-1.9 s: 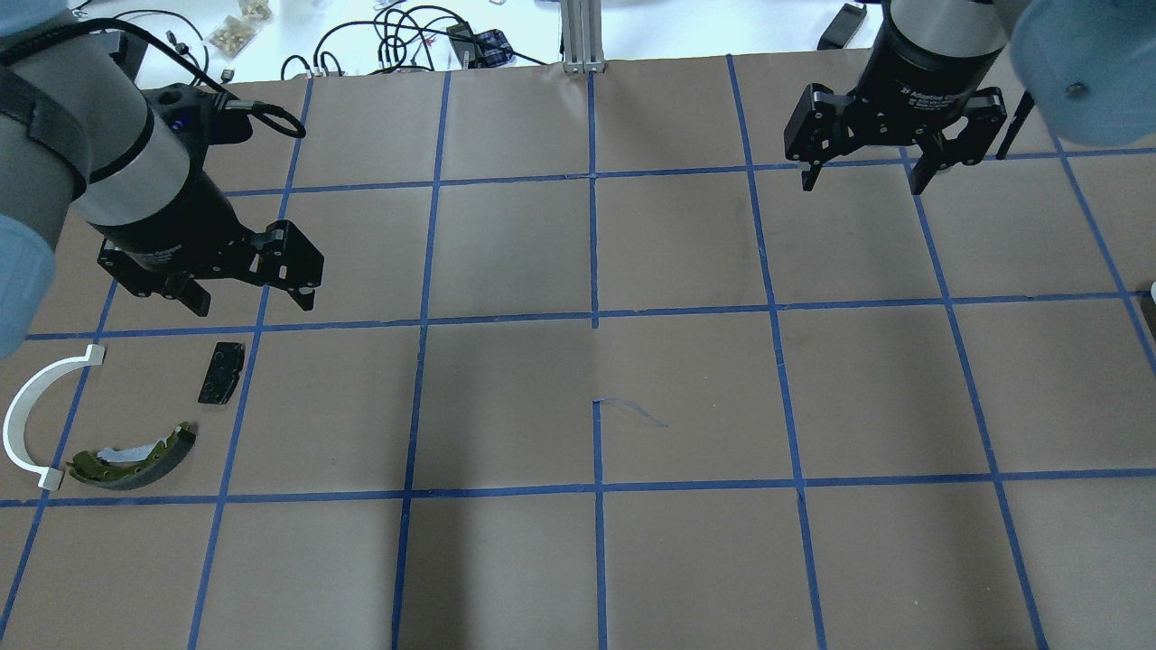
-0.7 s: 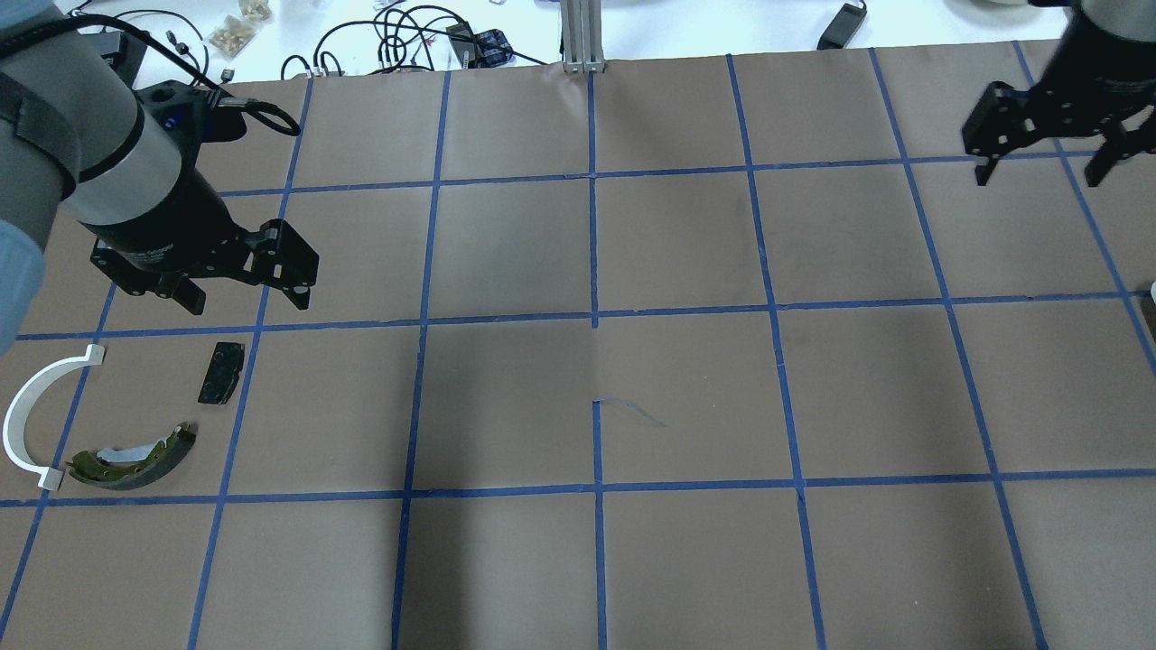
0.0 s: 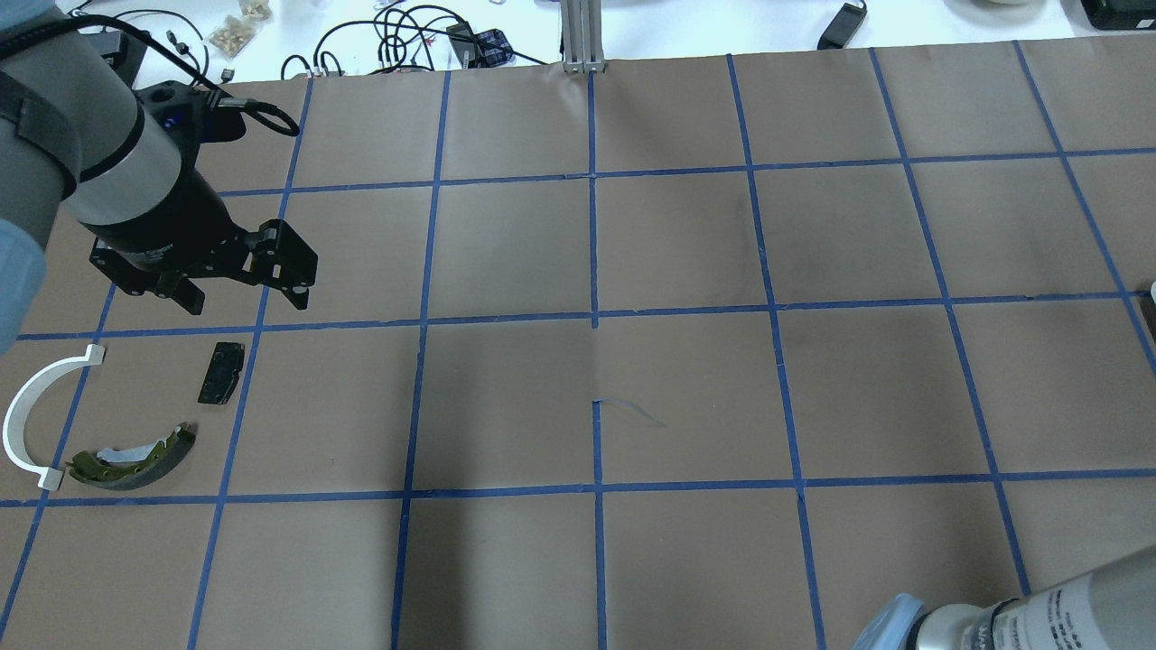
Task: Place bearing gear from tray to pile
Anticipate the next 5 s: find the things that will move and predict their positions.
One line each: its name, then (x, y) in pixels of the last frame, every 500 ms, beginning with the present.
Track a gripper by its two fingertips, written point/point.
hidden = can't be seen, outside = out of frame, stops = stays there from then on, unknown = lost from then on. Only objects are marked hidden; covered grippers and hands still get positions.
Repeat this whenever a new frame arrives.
small black bearing gear: hidden hidden hidden hidden hidden hidden hidden (1010, 235) (897, 241) (729, 268) (623, 317)
robot's right gripper: outside outside outside outside outside outside outside (1139, 256)/outside (899, 227)/(918, 233) (711, 270)/(726, 278) (612, 317)/(624, 327)

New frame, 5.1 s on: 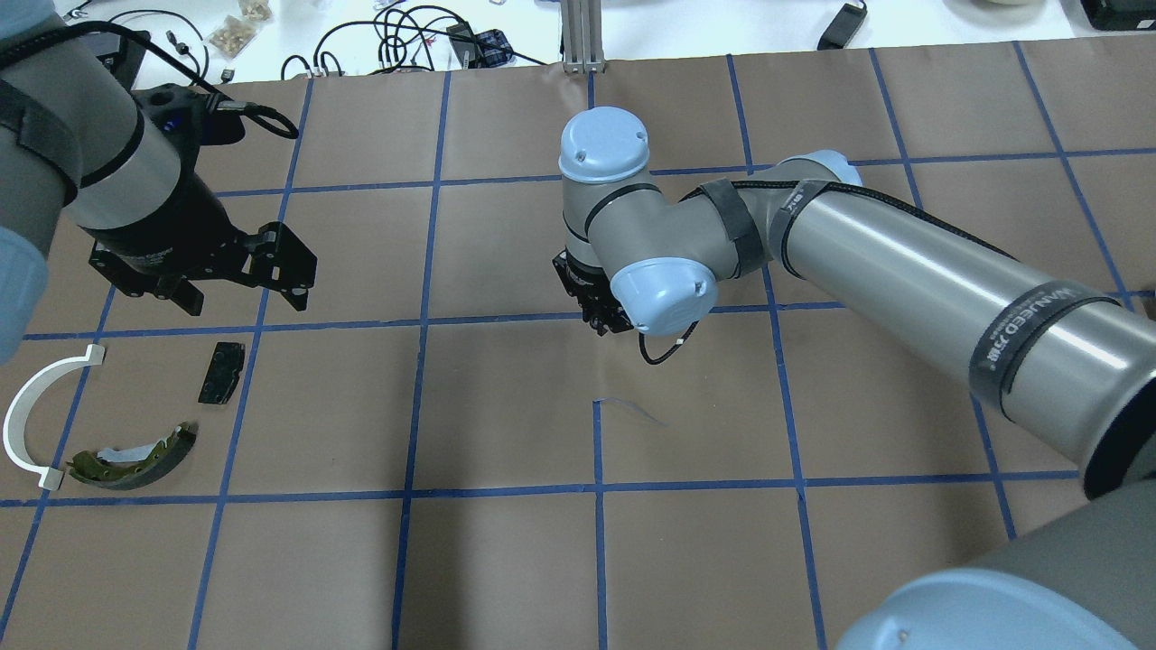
small black bearing gear: (598, 329) (592, 332) (592, 332) (592, 332) (592, 332) (592, 332) (592, 332) (592, 332) (592, 332) (565, 316) (502, 276)
robot's left gripper: (207, 307)/(302, 302) (202, 300)/(297, 295) (227, 291)/(317, 284) (350, 273)/(427, 267) (464, 282)/(533, 283) (529, 293)/(594, 301) (553, 307)/(613, 316) (565, 319)/(611, 327) (570, 325)/(605, 332) (577, 327)/(597, 331) (557, 302)/(573, 305)
robot's right gripper: (606, 321)/(618, 332) (604, 295)/(643, 328) (725, 227)/(785, 257) (919, 191)/(998, 203) (1113, 215)/outside outside outside outside outside outside outside

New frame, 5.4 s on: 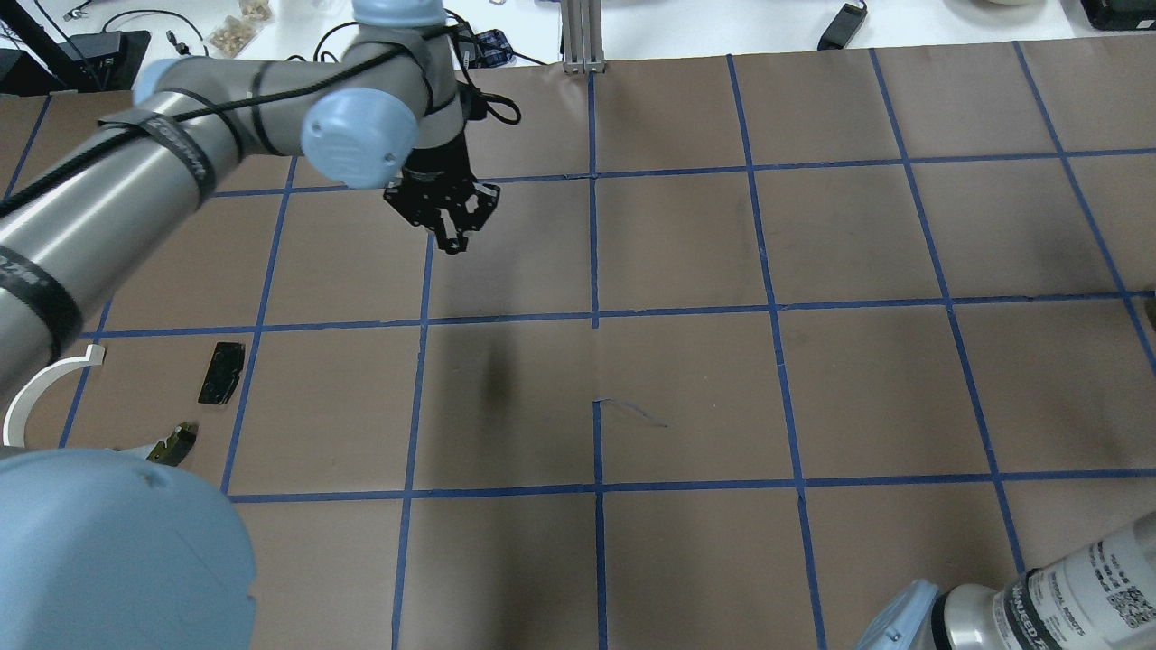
small black bearing gear: (452, 246) (306, 243) (218, 275) (164, 328) (160, 362) (174, 377) (178, 380) (179, 381) (179, 381) (179, 381) hidden
small black bearing gear: hidden (1098, 227) (973, 234) (771, 246) (628, 289) (571, 318) stops
robot's left gripper: (444, 246)/(460, 247) (292, 235)/(310, 235) (184, 277)/(201, 277) (141, 332)/(157, 331) (156, 364)/(172, 363) (164, 374)/(180, 372) (147, 369)/(194, 365) (163, 295)/(227, 287) (312, 237)/(378, 237) (448, 258)/(513, 262) (512, 286)/(573, 293)
robot's right gripper: outside outside (976, 216)/(995, 217) (762, 243)/(780, 246) (614, 297)/(628, 303) (575, 320)/(591, 328) (578, 269)/(626, 290) (703, 200)/(781, 213) (819, 174)/(920, 177) (826, 179)/(932, 180) (796, 191)/(896, 188)

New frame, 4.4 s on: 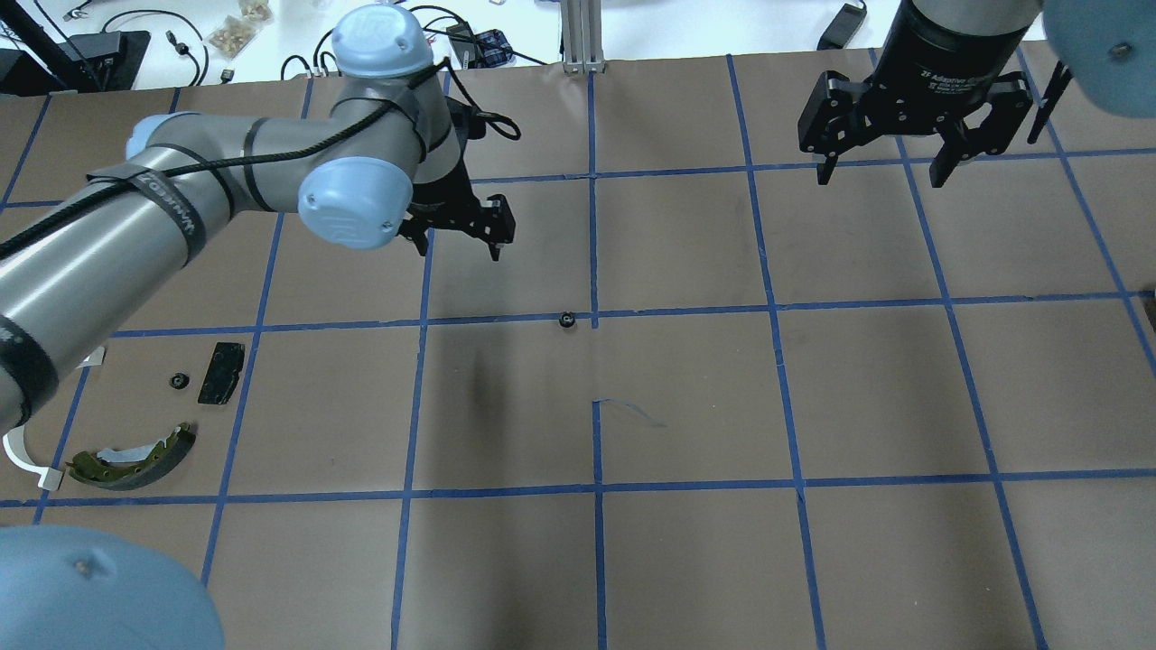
small black bearing gear: (567, 320) (567, 320) (567, 320) (567, 320) (560, 315) (504, 281) (341, 259) (204, 275) (153, 321) (149, 354) (151, 370)
robot's left gripper: (431, 252)/(497, 256) (508, 282)/(570, 289) (529, 304)/(588, 311) (538, 312)/(590, 319) (555, 315)/(570, 317) (500, 281)/(516, 282) (341, 244)/(358, 245) (199, 273)/(216, 273) (141, 327)/(157, 326) (143, 355)/(158, 354) (147, 371)/(162, 370)
robot's right gripper: (828, 178)/(934, 179) (802, 191)/(903, 190) (782, 185)/(879, 178) (782, 187)/(879, 180) (782, 188)/(879, 181) (781, 189)/(878, 182) stops

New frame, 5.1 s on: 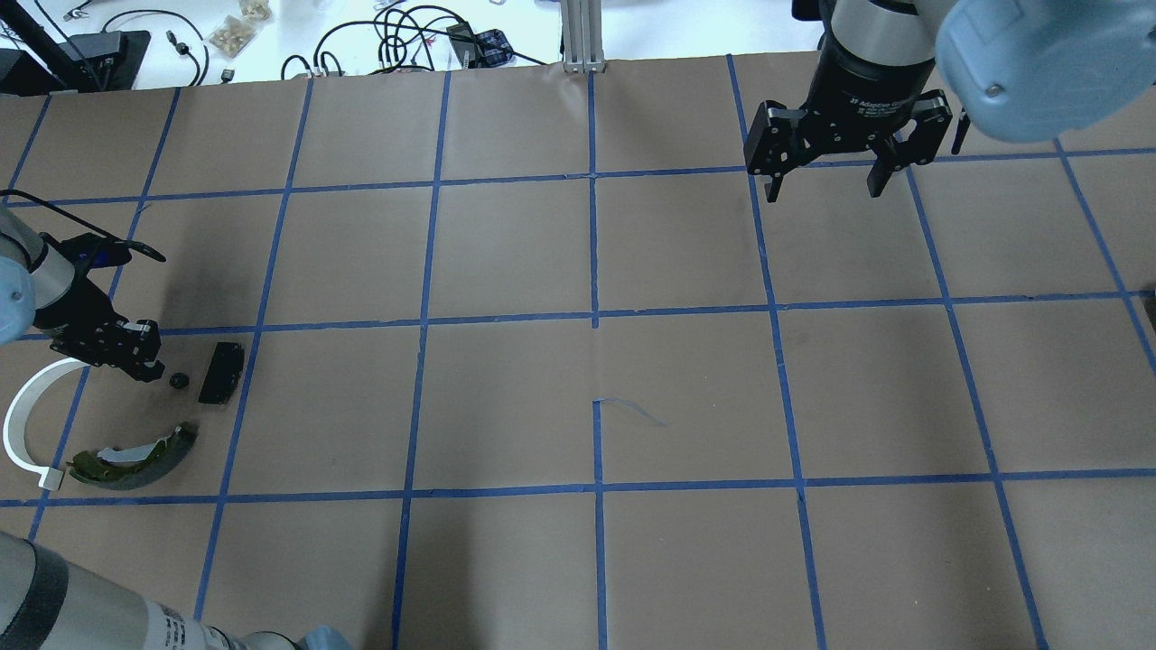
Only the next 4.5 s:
robot's left gripper: (145, 374)/(160, 373) (146, 378)/(161, 377) (133, 383)/(174, 379) (97, 341)/(159, 335) (75, 259)/(148, 245) (131, 204)/(216, 197) (199, 199)/(289, 194) (249, 208)/(338, 209) (251, 208)/(337, 214) (231, 209)/(317, 213)

